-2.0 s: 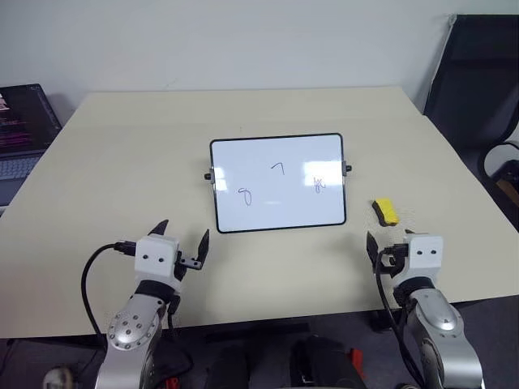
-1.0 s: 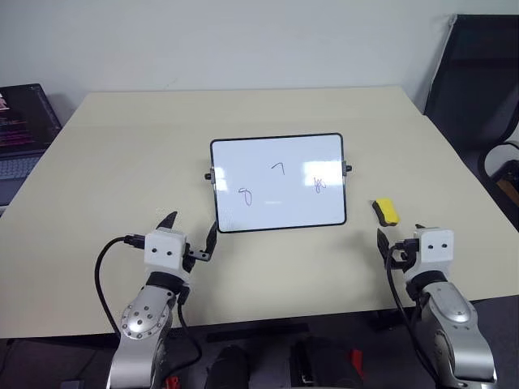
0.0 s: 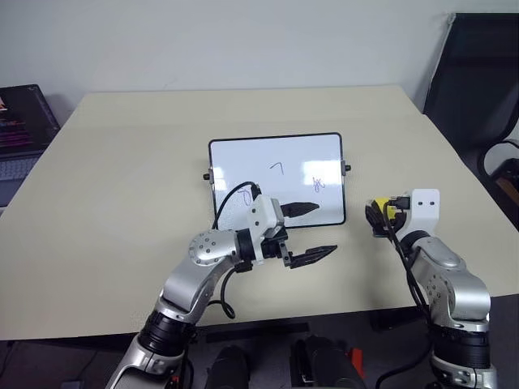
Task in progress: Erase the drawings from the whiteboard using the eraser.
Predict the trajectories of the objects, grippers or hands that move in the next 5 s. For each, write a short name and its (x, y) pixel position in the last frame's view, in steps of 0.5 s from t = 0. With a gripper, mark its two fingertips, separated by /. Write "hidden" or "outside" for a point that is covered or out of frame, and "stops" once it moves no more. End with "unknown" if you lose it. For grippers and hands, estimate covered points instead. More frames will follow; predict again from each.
yellow and black eraser: (385, 211) (385, 211) (386, 211) (387, 211) (388, 210) (388, 210) (392, 207) (392, 205) (364, 188) (326, 177) (320, 176)
left gripper: (319, 206)/(337, 246) (309, 214)/(326, 251) (308, 209)/(328, 245) (308, 208)/(328, 244) (308, 206)/(327, 242) (308, 203)/(328, 241) (307, 202)/(327, 238) (304, 199)/(324, 234) (278, 189)/(305, 215) (273, 188)/(300, 212) (272, 187)/(300, 210)
right gripper: (366, 206)/(400, 200) (364, 209)/(397, 203) (366, 207)/(397, 201) (371, 204)/(395, 199) (375, 200)/(394, 197) (371, 203)/(398, 199) (379, 199)/(398, 196) (379, 197)/(397, 194) (350, 182)/(371, 178) (311, 172)/(332, 168) (309, 176)/(328, 170)

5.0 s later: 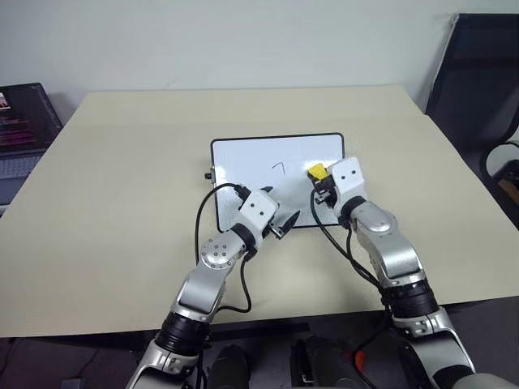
yellow and black eraser: (320, 176) (332, 201) (332, 176) (322, 199) (333, 199) (325, 185) (313, 177) (275, 165) (294, 174) (307, 188) (303, 193)
left gripper: (272, 187)/(300, 210) (271, 184)/(298, 207) (271, 184)/(298, 207) (270, 183)/(298, 207) (271, 184)/(298, 207) (256, 184)/(285, 205) (238, 185)/(268, 203) stops
right gripper: (309, 176)/(328, 170) (322, 201)/(340, 195) (319, 172)/(338, 167) (311, 199)/(329, 192) (320, 197)/(340, 190) (311, 181)/(330, 175) (298, 173)/(318, 166) (264, 166)/(281, 158) (285, 177)/(301, 168) (296, 189)/(313, 181) (287, 189)/(307, 182)

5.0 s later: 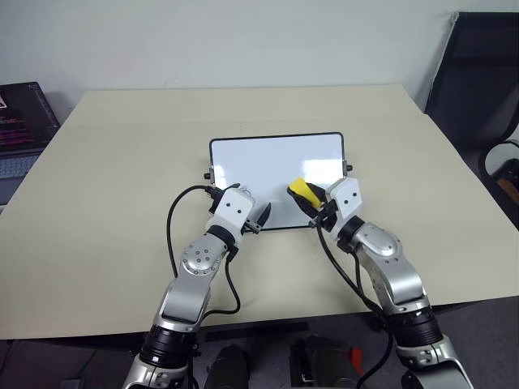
yellow and black eraser: (303, 193) (308, 193) (304, 188) (289, 185) (258, 185) (263, 204) (263, 208) (248, 194) (242, 194) (255, 199) (266, 202)
left gripper: (240, 184)/(270, 203) (238, 185)/(268, 203) (219, 201)/(251, 218) (217, 201)/(249, 218) (215, 207)/(247, 223) (211, 208)/(244, 224) (210, 207)/(243, 223) (211, 207)/(244, 223) (210, 207)/(243, 223) (213, 203)/(247, 220) (213, 202)/(247, 218)
right gripper: (287, 189)/(307, 182) (292, 189)/(312, 182) (288, 184)/(307, 177) (273, 182)/(293, 173) (245, 186)/(262, 175) (251, 206)/(267, 194) (253, 211)/(266, 198) (238, 198)/(252, 186) (234, 198)/(247, 185) (247, 202)/(260, 189) (257, 206)/(270, 193)

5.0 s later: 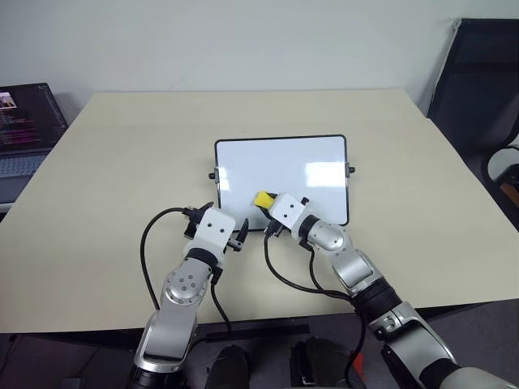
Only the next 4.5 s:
yellow and black eraser: (267, 203) (254, 201) (254, 205) (280, 204) (293, 205) (323, 208) (390, 212) (394, 221) (395, 225) (395, 226)
left gripper: (213, 202)/(247, 218) (209, 202)/(244, 218) (204, 203)/(238, 219) (209, 200)/(242, 216) (213, 198)/(247, 215) (234, 195)/(265, 215) (305, 196)/(328, 228) (309, 209)/(327, 242) (310, 219)/(325, 253) (309, 223)/(324, 256)
right gripper: (258, 206)/(271, 193) (246, 204)/(257, 191) (246, 209)/(255, 194) (271, 208)/(281, 193) (278, 203)/(295, 194) (309, 204)/(327, 199) (375, 206)/(396, 204) (377, 215)/(401, 211) (376, 220)/(402, 214) (372, 221)/(405, 214)

